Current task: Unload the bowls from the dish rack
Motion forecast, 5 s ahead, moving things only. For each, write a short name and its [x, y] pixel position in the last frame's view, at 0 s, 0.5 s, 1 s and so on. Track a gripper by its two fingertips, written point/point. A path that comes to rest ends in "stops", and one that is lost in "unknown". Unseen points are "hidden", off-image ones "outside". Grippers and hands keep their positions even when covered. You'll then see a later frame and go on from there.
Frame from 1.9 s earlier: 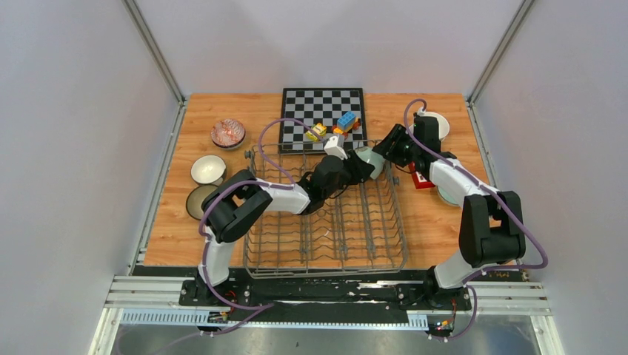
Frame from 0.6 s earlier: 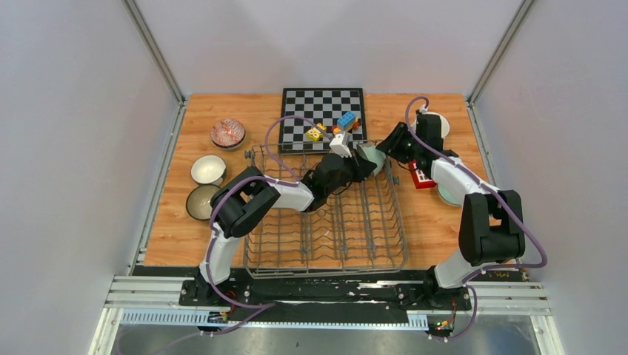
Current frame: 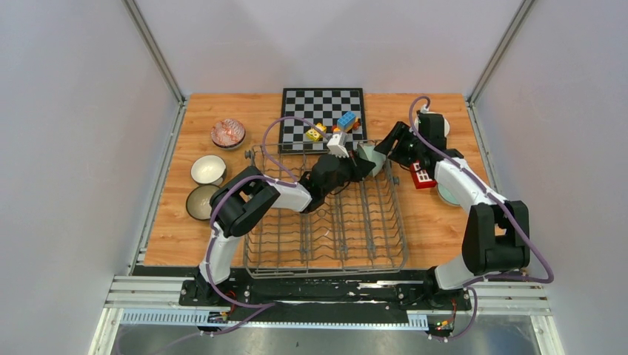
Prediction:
pale green bowl: [372, 161] [374, 165] [375, 168] [376, 168] [376, 169] [374, 167] [370, 165] [347, 171] [329, 180] [324, 191] [319, 203]
robot's left gripper: [375, 164]/[375, 164] [375, 166]/[375, 166] [376, 168]/[376, 168] [377, 164]/[377, 164] [373, 164]/[373, 164] [373, 161]/[373, 161] [368, 158]/[368, 158] [347, 168]/[347, 168] [335, 188]/[335, 188] [326, 213]/[326, 213] [325, 225]/[325, 225]
robot's right gripper: [376, 148]/[388, 156] [378, 140]/[392, 148] [379, 140]/[394, 148] [378, 139]/[392, 147] [379, 137]/[392, 145] [379, 137]/[393, 144] [379, 136]/[395, 141] [381, 149]/[399, 151] [368, 171]/[385, 171] [356, 186]/[373, 182] [340, 191]/[353, 175]

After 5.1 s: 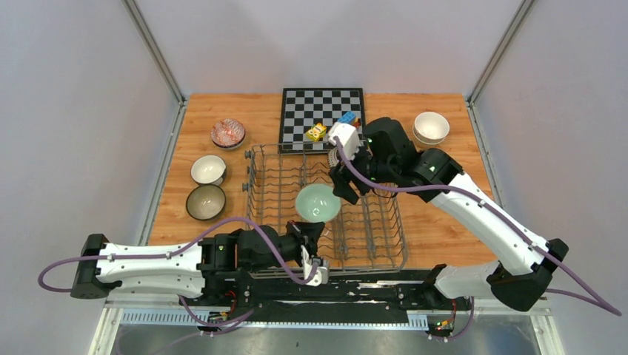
robot's left gripper: [325, 225]/[325, 225] [320, 228]/[320, 228] [300, 203]/[312, 221] [275, 209]/[300, 221] [259, 214]/[286, 218] [260, 216]/[286, 220] [266, 217]/[292, 222] [268, 217]/[294, 222] [268, 211]/[295, 207] [280, 215]/[307, 205] [289, 214]/[304, 208]
robot's right gripper: [334, 193]/[345, 173] [328, 195]/[340, 175] [338, 187]/[355, 175] [333, 204]/[350, 198] [327, 209]/[346, 207] [329, 210]/[344, 210] [335, 215]/[342, 215] [335, 217]/[345, 216] [345, 204]/[360, 204] [357, 199]/[373, 198] [356, 199]/[372, 197]

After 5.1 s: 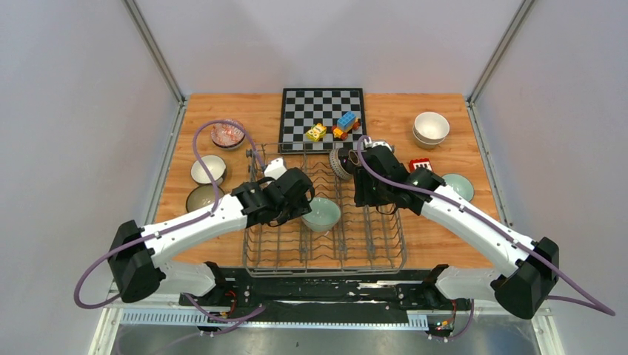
pale green bowl: [321, 214] [321, 215] [322, 213] [322, 207] [317, 207] [315, 207] [316, 207] [330, 200] [367, 177] [392, 185] [412, 204]
robot's left gripper: [293, 212]/[308, 206] [300, 214]/[306, 212] [302, 214]/[303, 214] [304, 204]/[304, 203] [298, 202]/[298, 202] [296, 200]/[296, 200] [296, 200]/[297, 200] [295, 200]/[300, 200] [275, 192]/[299, 192] [262, 197]/[288, 195] [268, 208]/[293, 207]
robot's right gripper: [356, 199]/[372, 197] [356, 199]/[373, 197] [358, 197]/[374, 195] [356, 192]/[377, 188] [336, 198]/[353, 187] [327, 204]/[337, 196] [330, 202]/[333, 201] [333, 199]/[334, 199] [363, 186]/[363, 186] [453, 187]/[453, 187] [443, 232]/[443, 232]

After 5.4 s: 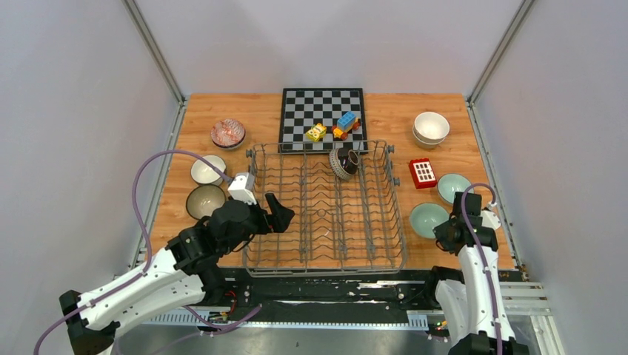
robot's left gripper: [268, 211]/[293, 211] [271, 214]/[296, 214] [272, 212]/[298, 213] [284, 188]/[312, 193] [311, 170]/[336, 171] [320, 167]/[337, 162] [328, 169]/[340, 163] [332, 166]/[339, 162] [334, 163]/[342, 159] [338, 163]/[343, 161] [344, 163]/[347, 162]
robot's right gripper: [440, 237]/[440, 237] [440, 232]/[444, 238] [447, 202]/[464, 223] [413, 153]/[440, 160] [359, 169]/[383, 170] [353, 154]/[365, 159] [348, 149]/[358, 154] [347, 150]/[355, 154] [349, 150]/[356, 154] [352, 151]/[358, 155] [355, 151]/[362, 154]

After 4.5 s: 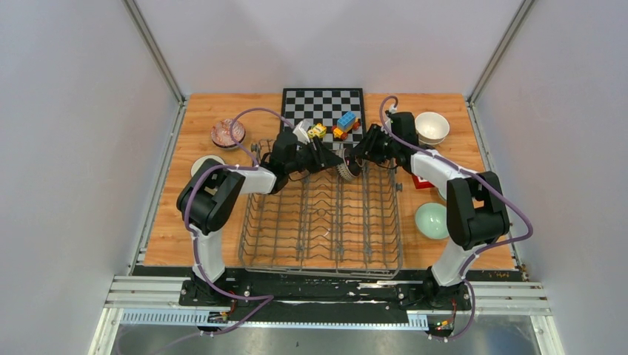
dark patterned bowl with beige interior: [350, 164] [353, 164] [355, 163] [356, 163] [358, 164] [357, 161] [353, 155] [317, 174] [310, 212] [310, 218] [312, 227]
robot's left gripper: [338, 163]/[343, 161] [344, 163]/[346, 162] [352, 164]/[355, 163] [356, 164]/[356, 164] [360, 163]/[360, 162] [362, 160]/[362, 160] [354, 155]/[354, 155] [311, 186]/[311, 187] [311, 237]/[311, 237] [310, 241]/[310, 241] [310, 251]/[310, 252]
robot's right gripper: [351, 151]/[358, 155] [355, 151]/[361, 154] [357, 150]/[363, 153] [359, 149]/[365, 153] [360, 149]/[370, 155] [369, 139]/[383, 149] [375, 121]/[392, 125] [365, 156]/[382, 151] [348, 190]/[363, 174] [331, 211]/[344, 194] [314, 214]/[325, 199]

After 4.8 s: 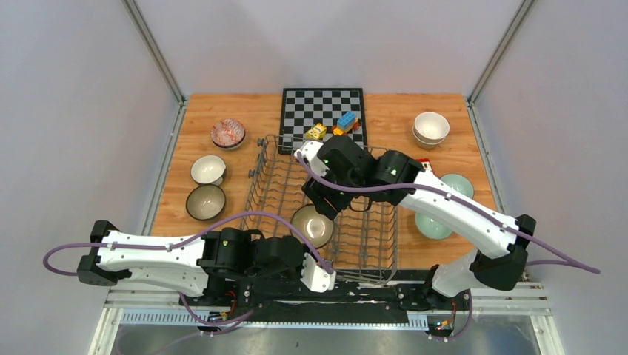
dark patterned bowl with beige interior: [312, 227] [312, 229] [313, 230] [314, 230] [318, 228] [340, 194] [397, 131] [403, 111] [421, 122] [379, 154] [331, 187]
robot's left gripper: [311, 248]/[310, 248] [311, 252]/[310, 253] [311, 251]/[310, 252] [312, 251]/[311, 252] [317, 253]/[317, 253] [295, 203]/[309, 238] [271, 198]/[298, 223] [260, 204]/[290, 220] [263, 209]/[292, 224] [245, 205]/[277, 214] [240, 201]/[272, 208]
robot's right gripper: [318, 211]/[330, 195] [317, 215]/[326, 201] [324, 222]/[331, 210] [327, 223]/[330, 217] [326, 215]/[327, 215] [351, 191]/[351, 190] [426, 124]/[426, 124] [417, 120]/[417, 120] [431, 132]/[431, 132] [424, 165]/[425, 165] [336, 189]/[336, 189]

